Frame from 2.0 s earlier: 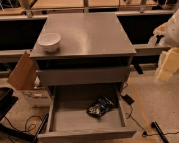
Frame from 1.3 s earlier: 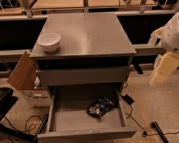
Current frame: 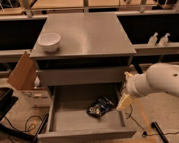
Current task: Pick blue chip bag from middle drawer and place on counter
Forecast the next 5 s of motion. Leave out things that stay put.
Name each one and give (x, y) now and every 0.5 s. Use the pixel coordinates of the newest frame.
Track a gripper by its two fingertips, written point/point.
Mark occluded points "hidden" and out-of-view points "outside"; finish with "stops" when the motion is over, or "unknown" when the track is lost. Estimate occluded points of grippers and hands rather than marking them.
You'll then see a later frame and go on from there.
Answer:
blue chip bag: (100, 106) (100, 106) (100, 106) (100, 106) (100, 106) (100, 107) (99, 107) (97, 108) (95, 109) stops
robot gripper: (118, 109)/(125, 73) (118, 107)/(126, 70) (113, 108)/(121, 74) (107, 112)/(114, 82) (103, 114)/(110, 86) (101, 116)/(106, 89) (98, 119)/(103, 94) (96, 117)/(99, 100) (95, 115)/(97, 104) (95, 114)/(96, 106) (95, 114)/(96, 106)

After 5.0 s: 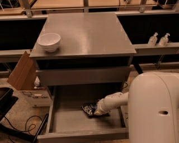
blue chip bag: (95, 109) (94, 109) (94, 110) (95, 104) (98, 88) (99, 61) (99, 41) (94, 31) (92, 28) (91, 28) (91, 34)
robot gripper: (95, 114)/(96, 106) (95, 113)/(96, 106) (95, 113)/(96, 106) (96, 108)/(97, 101) (100, 92)/(100, 85) (100, 65)/(101, 58) (98, 45)/(99, 38) (93, 35)/(94, 29) (91, 32)/(92, 27) (91, 32)/(92, 27) (90, 34)/(92, 26)

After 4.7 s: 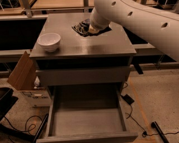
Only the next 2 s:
blue chip bag: (91, 28) (91, 38) (91, 43) (92, 45) (92, 45)
robot gripper: (91, 32)/(91, 27) (90, 36)/(92, 25) (89, 41)/(93, 21) (89, 42)/(93, 14) (91, 35)/(94, 7)

